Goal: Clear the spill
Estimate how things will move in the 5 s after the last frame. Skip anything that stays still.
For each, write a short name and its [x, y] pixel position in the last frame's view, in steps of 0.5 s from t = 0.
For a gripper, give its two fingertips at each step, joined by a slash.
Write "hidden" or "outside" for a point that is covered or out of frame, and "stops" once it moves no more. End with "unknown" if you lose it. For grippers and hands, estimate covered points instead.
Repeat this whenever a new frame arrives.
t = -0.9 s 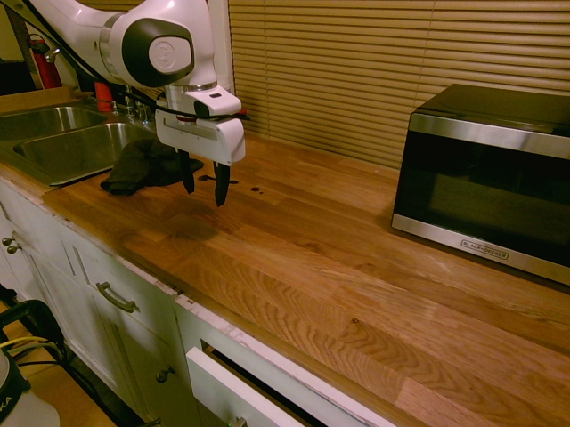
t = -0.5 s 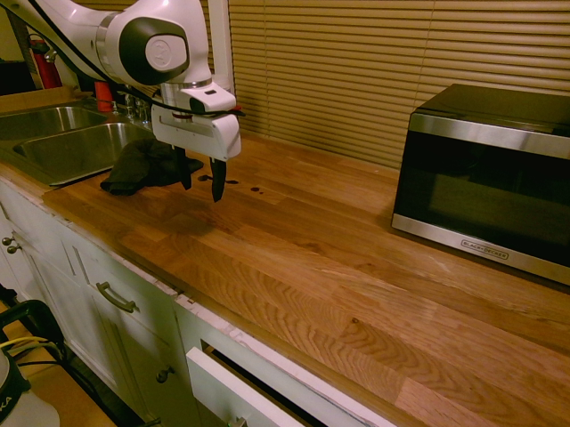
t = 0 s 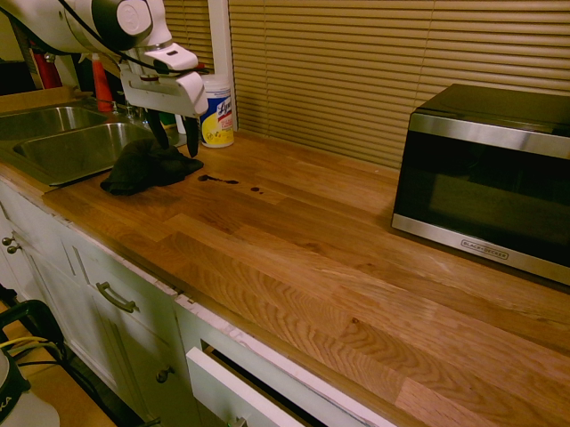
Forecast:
dark cloth: [150, 166] [150, 166] [150, 166] [150, 166] [151, 166] [155, 166] [165, 166] [183, 166] [206, 168] [239, 173] [253, 175]
robot gripper: [166, 149]/[192, 157] [146, 134]/[173, 138] [129, 134]/[156, 139] [123, 147]/[150, 151] [127, 159]/[153, 161] [141, 161]/[156, 163] [158, 163]/[166, 163] [178, 162]/[186, 163] [204, 164]/[212, 165] [237, 169]/[245, 171] [249, 169]/[257, 172]

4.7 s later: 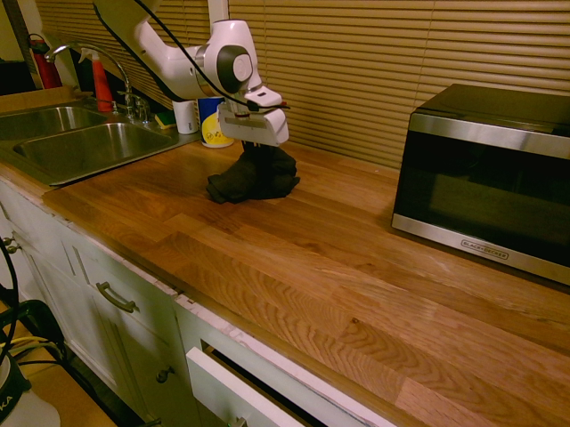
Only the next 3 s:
dark cloth: [255, 176] [252, 175] [249, 174] [211, 165] [180, 161] [165, 159] [162, 159]
robot gripper: [252, 171]/[260, 173] [246, 168]/[254, 170] [240, 165]/[248, 167] [201, 155]/[209, 157] [170, 152]/[178, 154] [154, 152]/[162, 154] [149, 152]/[164, 154]

